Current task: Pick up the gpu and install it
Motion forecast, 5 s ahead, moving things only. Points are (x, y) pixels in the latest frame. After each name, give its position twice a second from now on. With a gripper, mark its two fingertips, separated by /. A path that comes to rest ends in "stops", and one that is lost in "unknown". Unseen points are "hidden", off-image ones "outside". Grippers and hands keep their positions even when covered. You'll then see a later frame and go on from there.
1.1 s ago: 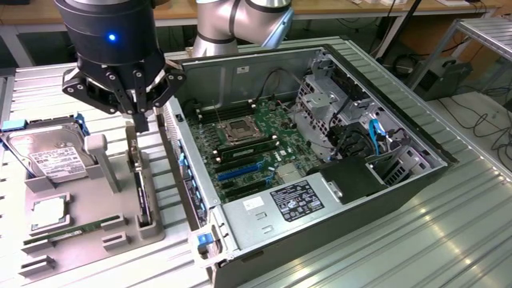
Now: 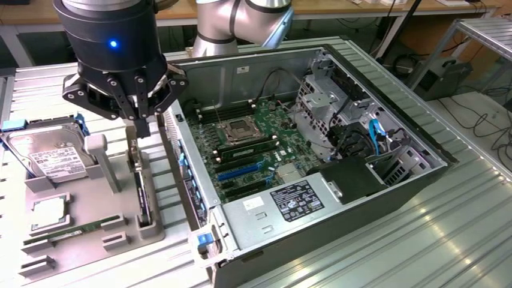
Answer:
gripper: (144, 132)/(144, 133) (145, 134)/(144, 134) (145, 135)/(144, 135) (145, 135)/(144, 135) (145, 135)/(144, 135) (146, 134)/(143, 135) (155, 133)/(134, 136) stops

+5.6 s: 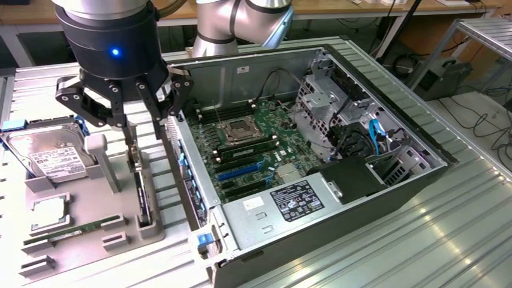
gripper: (157, 135)/(132, 139) (158, 135)/(132, 140) (158, 136)/(132, 140) (158, 137)/(132, 141) (158, 138)/(133, 142) (158, 138)/(133, 143) (158, 139)/(133, 143) (158, 139)/(133, 144) (158, 140)/(133, 144) (159, 143)/(134, 147) (159, 145)/(134, 149)

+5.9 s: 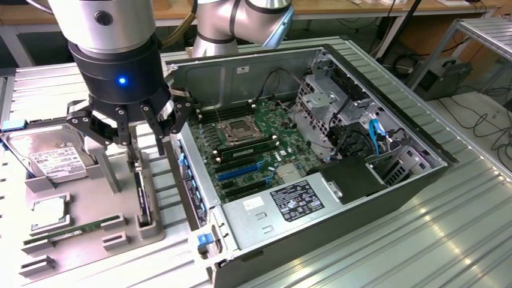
gripper: (160, 151)/(136, 156) (160, 151)/(136, 156) (158, 152)/(134, 156) (156, 153)/(132, 158) (155, 154)/(131, 159) (154, 156)/(129, 161) (153, 158)/(129, 163) stops

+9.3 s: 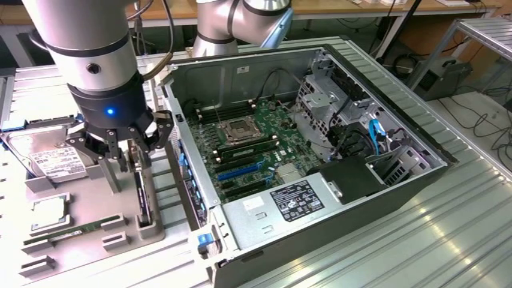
gripper: (147, 162)/(126, 167) (148, 164)/(127, 169) (148, 166)/(127, 170) (148, 167)/(127, 171) (148, 169)/(128, 173) (148, 170)/(127, 175) (148, 172)/(128, 176) (148, 173)/(128, 178) stops

